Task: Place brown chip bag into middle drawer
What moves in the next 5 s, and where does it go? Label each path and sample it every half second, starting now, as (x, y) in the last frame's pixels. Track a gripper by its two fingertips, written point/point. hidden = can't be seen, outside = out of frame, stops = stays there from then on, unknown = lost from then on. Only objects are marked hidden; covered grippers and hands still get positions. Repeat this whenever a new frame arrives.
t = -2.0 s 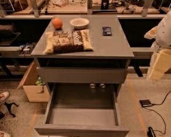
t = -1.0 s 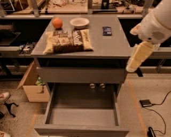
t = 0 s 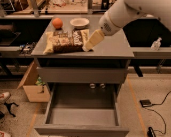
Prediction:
robot gripper: (85, 49)/(86, 43) (79, 50)/(81, 43) (73, 51)/(75, 43) (68, 53)/(70, 43) (62, 54)/(64, 41) (60, 52)/(63, 40) (61, 49)/(63, 40) (67, 43)/(68, 39) (75, 39)/(75, 36) (81, 37)/(82, 35) (77, 38)/(78, 35)

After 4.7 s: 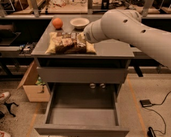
brown chip bag: (71, 43) (71, 43) (71, 43) (71, 43) (71, 43) (68, 44) (67, 43) (66, 42) stops
robot gripper: (82, 36)/(82, 34) (75, 39)/(77, 35) (69, 44)/(72, 36) (64, 49)/(68, 37) (61, 51)/(65, 37) (62, 51)/(64, 39) (62, 49)/(64, 41) (62, 48)/(64, 41) stops

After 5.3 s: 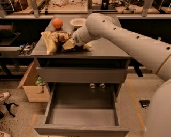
brown chip bag: (67, 41) (76, 37) (81, 37) (84, 40) (85, 46) (92, 62) (96, 78) (96, 84) (96, 85) (96, 92) (93, 100)
robot gripper: (63, 47)/(64, 41) (73, 42)/(74, 36) (79, 41)/(80, 36) (81, 45)/(83, 39) (83, 50)/(84, 44) (89, 66)/(90, 60) (93, 81)/(94, 75) (93, 88)/(95, 83) (94, 89)/(95, 83) (95, 96)/(96, 91) (92, 103)/(93, 99)

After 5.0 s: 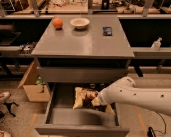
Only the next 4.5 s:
brown chip bag: (93, 100) (91, 103) (87, 104) (88, 105) (88, 107) (88, 109) stops
robot gripper: (92, 103)/(93, 99) (90, 106)/(91, 102) (87, 107)/(88, 103) (87, 108)/(88, 104) (87, 108)/(88, 103) (85, 110)/(86, 102) (81, 112)/(84, 101) (86, 110)/(89, 101) (95, 106)/(97, 100) (100, 104)/(103, 100)

